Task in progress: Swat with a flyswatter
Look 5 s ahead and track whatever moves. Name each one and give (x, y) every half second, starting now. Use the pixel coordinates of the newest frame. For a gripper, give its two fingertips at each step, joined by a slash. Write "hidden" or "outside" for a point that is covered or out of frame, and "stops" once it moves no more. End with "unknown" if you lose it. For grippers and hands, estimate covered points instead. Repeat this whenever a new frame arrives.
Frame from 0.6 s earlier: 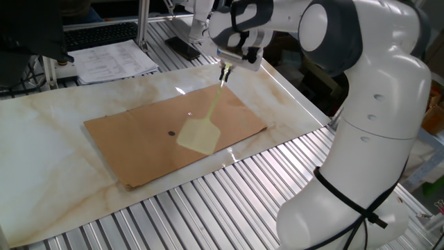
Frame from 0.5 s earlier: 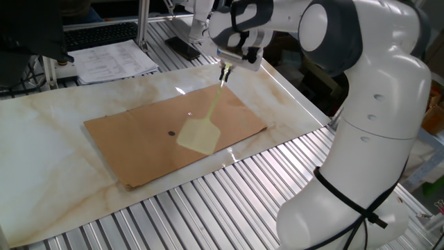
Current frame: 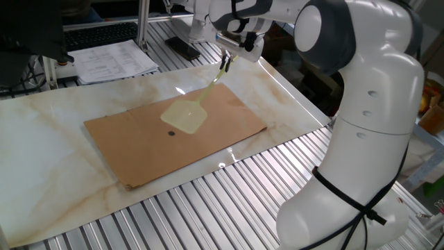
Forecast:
pale yellow flyswatter: (198, 99) (194, 101) (189, 102) (186, 104) (187, 109) (187, 112) (187, 112) (185, 114) (185, 110) (186, 113) (187, 115)
gripper: (224, 71)/(223, 71) (225, 70)/(224, 70) (223, 73)/(222, 72) (219, 77)/(217, 76) (220, 77)/(218, 76) (220, 76)/(218, 75) (219, 76)/(218, 75) (218, 78)/(216, 77) (217, 80)/(215, 79) (215, 82)/(213, 81) (215, 85)/(213, 84)

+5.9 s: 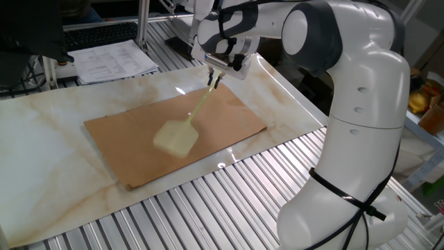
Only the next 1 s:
pale yellow flyswatter: (188, 119) (186, 131) (186, 134)

